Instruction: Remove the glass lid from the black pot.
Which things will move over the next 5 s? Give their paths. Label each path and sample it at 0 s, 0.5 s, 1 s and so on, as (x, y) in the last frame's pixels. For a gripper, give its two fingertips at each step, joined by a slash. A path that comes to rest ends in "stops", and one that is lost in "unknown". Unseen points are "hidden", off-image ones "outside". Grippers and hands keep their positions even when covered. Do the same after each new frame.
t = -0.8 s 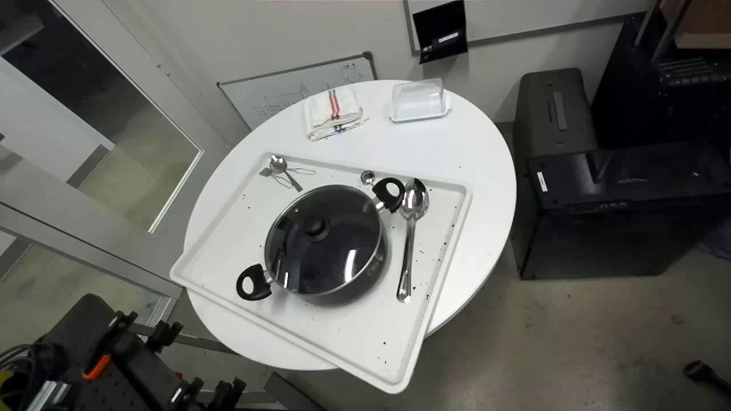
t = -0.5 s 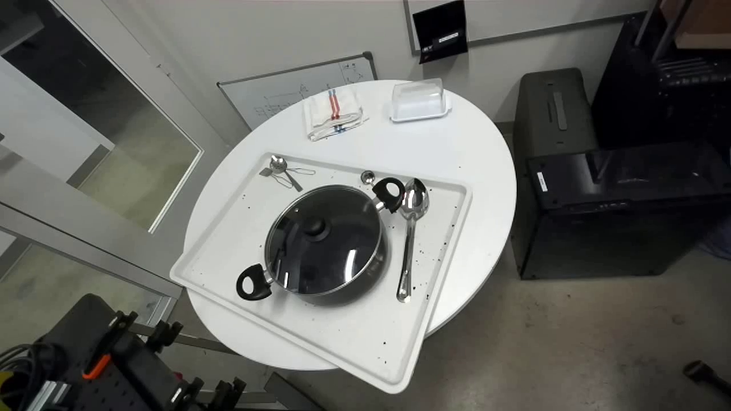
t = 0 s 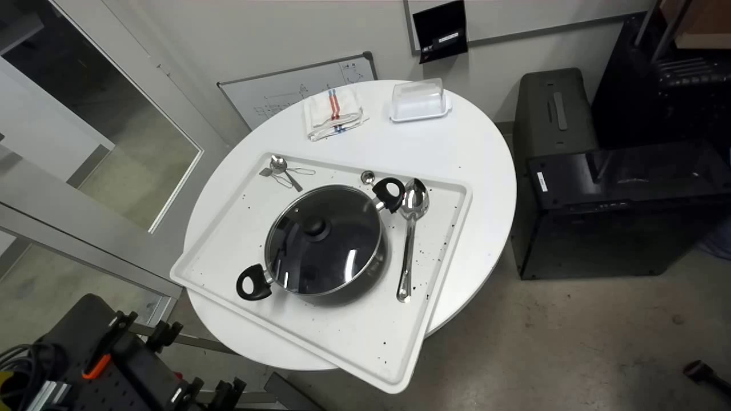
gripper: outside (6, 172)/(2, 161) (99, 195)/(80, 175) (183, 211)/(155, 189) (246, 213)/(217, 194) (290, 221)/(261, 202) (317, 233)/(288, 214) (325, 239)/(296, 221) (330, 240)/(301, 222) (331, 239)/(305, 223) (326, 234)/(311, 225)

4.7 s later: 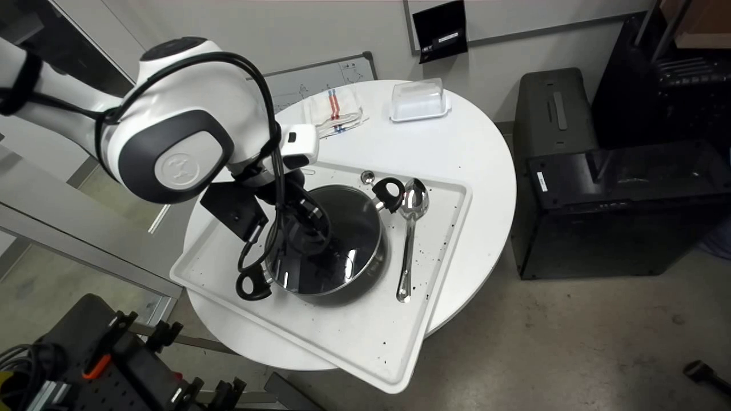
glass lid with black knob: (323, 240) (321, 235) (319, 230) (314, 224) (287, 215) (259, 206) (231, 210) (231, 219) (245, 223) (259, 228) (262, 234)
gripper: (330, 238)/(308, 225) (326, 234)/(311, 225) (325, 233)/(310, 223) (314, 218)/(299, 209) (296, 209)/(280, 201) (261, 197)/(245, 194) (231, 199)/(216, 200) (229, 207)/(214, 209) (246, 212)/(231, 214) (259, 219)/(245, 221) (263, 225)/(249, 226)

